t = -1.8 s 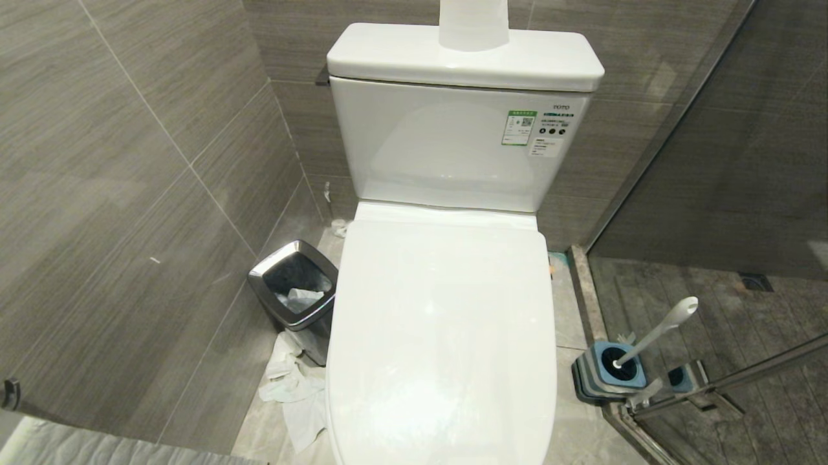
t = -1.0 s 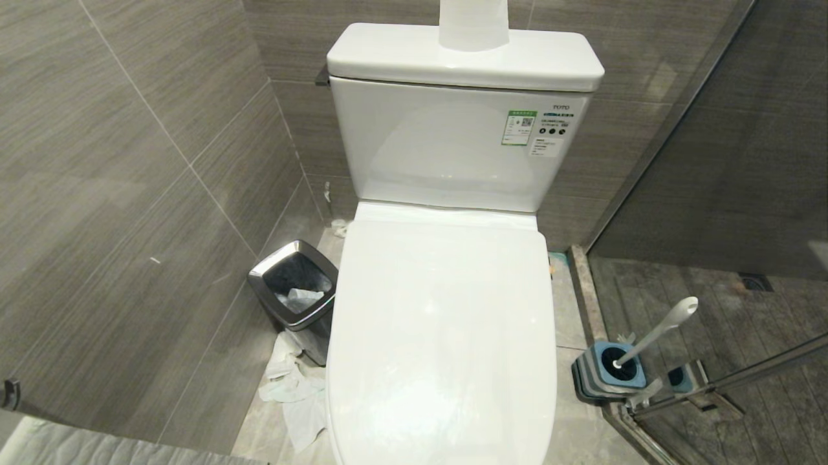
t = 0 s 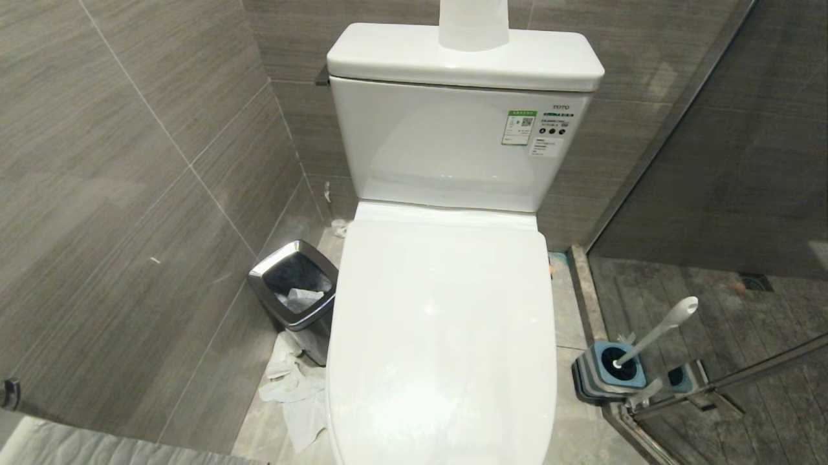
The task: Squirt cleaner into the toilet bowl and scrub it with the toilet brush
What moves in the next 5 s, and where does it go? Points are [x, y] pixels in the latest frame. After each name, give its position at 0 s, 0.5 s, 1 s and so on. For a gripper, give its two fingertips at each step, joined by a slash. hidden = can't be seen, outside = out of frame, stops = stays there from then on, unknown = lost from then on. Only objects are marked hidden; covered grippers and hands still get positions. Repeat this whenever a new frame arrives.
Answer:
robot's left gripper: outside outside [69, 236]/[71, 236] [180, 258]/[182, 259] [242, 270]/[244, 271] [283, 269]/[284, 269] [312, 223]/[312, 223] [316, 228]/[317, 227] [300, 236]/[300, 235] [284, 288]/[284, 287] [294, 318]/[294, 318]

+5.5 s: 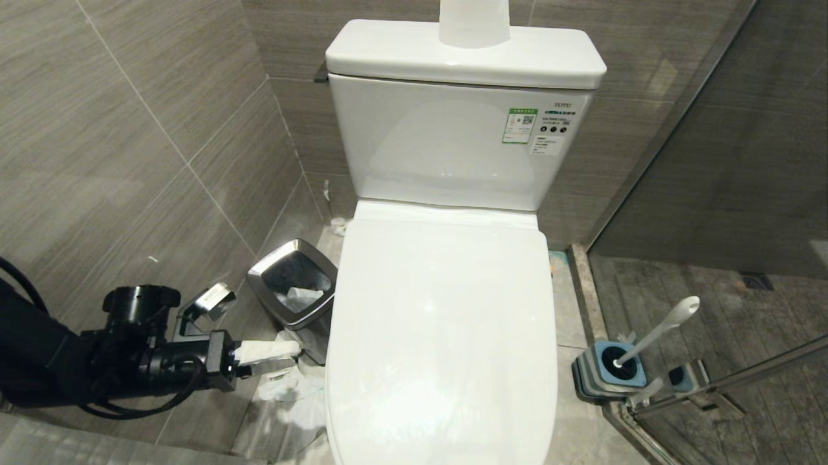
robot's left gripper: [294, 360]/[295, 351] [297, 372]/[299, 366] [305, 380]/[307, 377] [316, 390]/[318, 392] [323, 394]/[330, 400] [326, 396]/[335, 403] [335, 405]/[345, 416] [343, 423]/[352, 440] stops

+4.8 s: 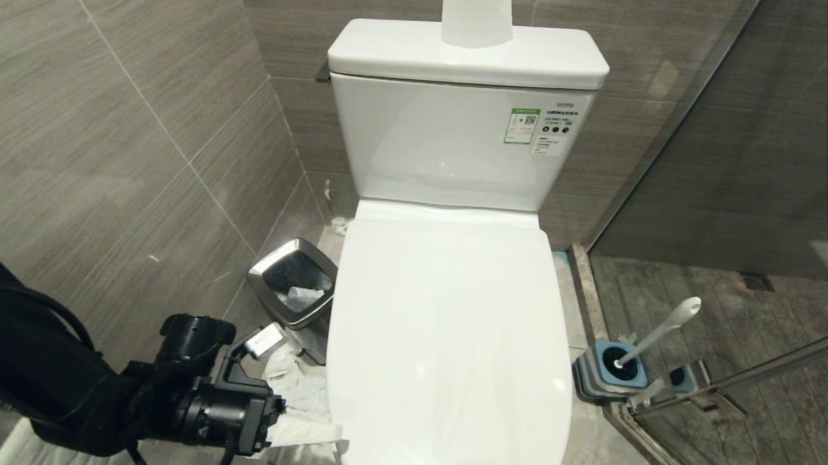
white toilet lid with seat: [449, 354] [451, 354] [448, 354] [451, 352] [454, 338] [457, 321] [461, 294] [465, 251] [470, 194] [472, 147] [469, 127]
robot's left gripper: [346, 425]/[347, 440] [348, 419]/[345, 438] [353, 404]/[347, 420] [350, 397]/[342, 413] [352, 359]/[343, 363] [353, 338]/[342, 340] [355, 286]/[336, 253] [357, 259]/[328, 213] [361, 207]/[326, 135] [376, 148]/[346, 60] [389, 117]/[363, 38]

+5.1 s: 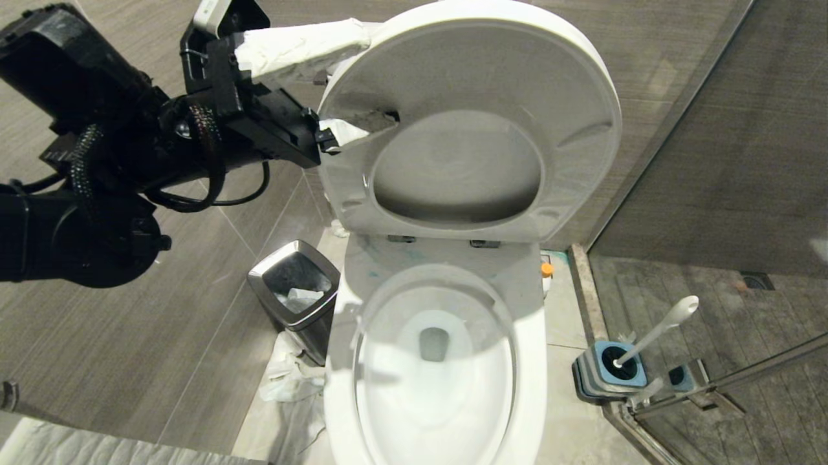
robot's left gripper: [389, 112]/[363, 36] [390, 101]/[380, 51] [380, 97]/[383, 62] [368, 102]/[385, 73] [362, 127]/[389, 104] [362, 126]/[390, 101] [351, 126]/[372, 70] [310, 142]/[342, 85] [205, 65]/[252, 23] outside outside

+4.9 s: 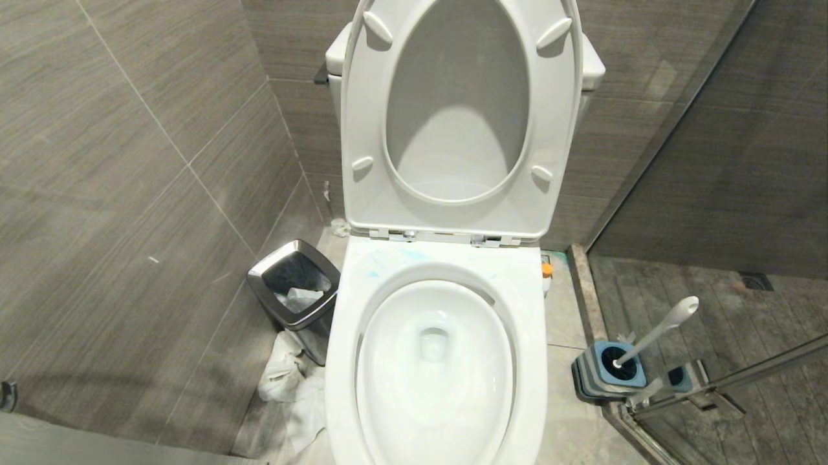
white toilet lid with seat: [459, 114] [459, 114] [459, 114] [459, 114] [459, 114] [459, 114] [459, 114] [459, 114] [459, 113] [462, 107] [469, 89]

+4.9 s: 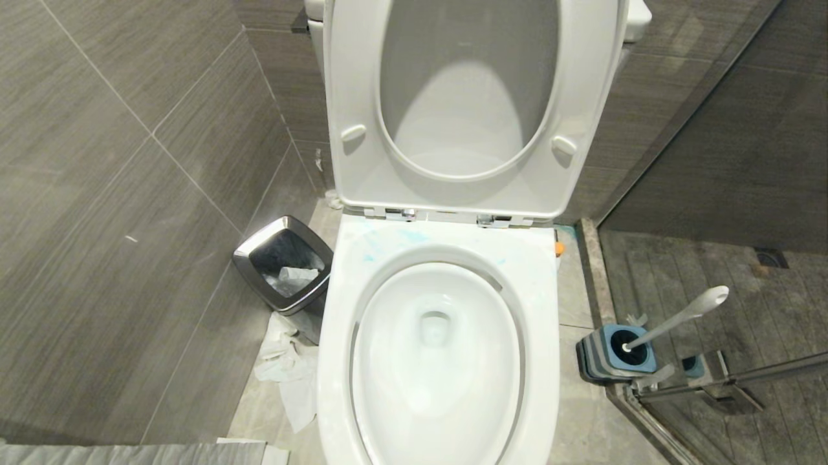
white toilet lid with seat: [468, 90] [477, 79] [486, 70] [492, 66] stops
robot's right gripper: outside outside outside outside outside outside outside [804, 383]/[806, 383] [663, 294]/[664, 294] [647, 290]/[648, 290] [643, 296]/[651, 295]

